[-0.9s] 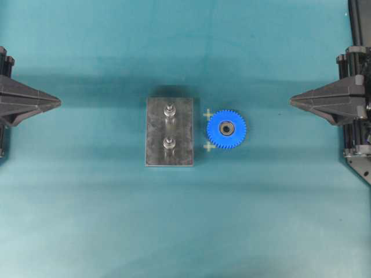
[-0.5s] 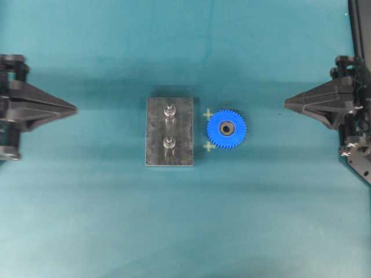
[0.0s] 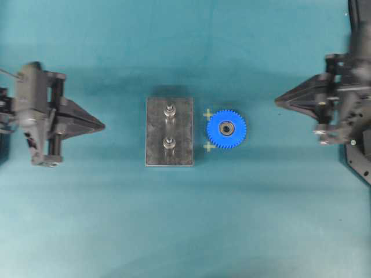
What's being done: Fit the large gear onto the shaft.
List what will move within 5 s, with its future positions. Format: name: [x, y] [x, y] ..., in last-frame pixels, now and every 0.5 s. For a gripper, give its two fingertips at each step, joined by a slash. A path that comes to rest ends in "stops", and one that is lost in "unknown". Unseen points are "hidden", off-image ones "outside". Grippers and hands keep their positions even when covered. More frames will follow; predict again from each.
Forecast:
large blue gear: [227, 129] [227, 129] [227, 129] [227, 129] [226, 129] [226, 129] [220, 123] [190, 108] [175, 103] [171, 102] [169, 105]
left gripper: [105, 125]/[105, 127] [109, 130]/[109, 132] [108, 130]/[108, 133] [111, 132]/[111, 134] [113, 132]/[113, 135] [113, 133]/[113, 135] [113, 133]/[113, 136] [114, 134]/[114, 136] [114, 135]/[114, 138] stops
right gripper: [275, 101]/[275, 103] [251, 104]/[251, 107] [237, 117]/[246, 119] [226, 123]/[240, 126] [221, 125]/[236, 128] [220, 126]/[233, 129] [215, 120]/[227, 123] [185, 106]/[196, 109] [169, 102]/[181, 104] [165, 101]/[176, 103] [163, 103]/[175, 106]

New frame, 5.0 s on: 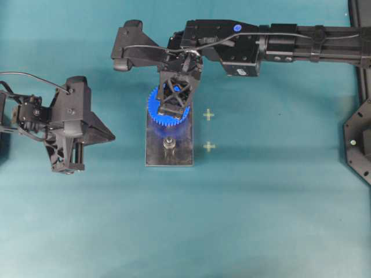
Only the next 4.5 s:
right gripper: [163, 104]/[174, 106] [163, 104]/[175, 107] [163, 105]/[175, 107] [163, 106]/[175, 108] [163, 107]/[176, 109] [163, 108]/[177, 109] [164, 106]/[179, 108] [168, 103]/[185, 106] [194, 97]/[213, 101] [211, 94]/[231, 98]

